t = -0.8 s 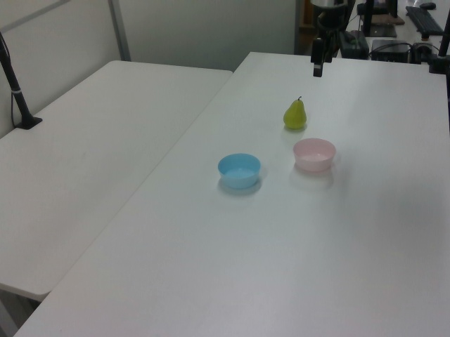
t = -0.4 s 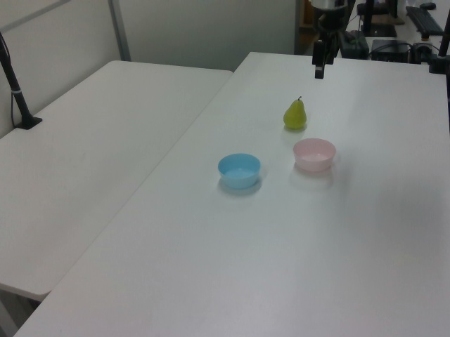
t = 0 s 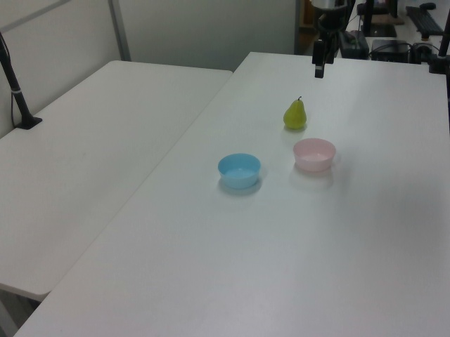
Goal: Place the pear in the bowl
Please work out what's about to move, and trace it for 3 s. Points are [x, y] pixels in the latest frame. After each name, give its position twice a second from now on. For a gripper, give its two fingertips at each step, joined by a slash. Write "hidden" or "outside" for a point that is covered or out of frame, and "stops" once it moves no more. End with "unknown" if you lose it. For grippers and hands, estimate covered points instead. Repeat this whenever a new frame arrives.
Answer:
green pear: [295, 115] [295, 115] [295, 115] [294, 113] [296, 108] [310, 122] [314, 135]
gripper: [329, 64]/[320, 77] [318, 71]/[312, 84] [304, 97]/[299, 112] [297, 108]/[293, 122] [299, 103]/[296, 115] [312, 116]/[310, 130] [315, 131]/[313, 145]

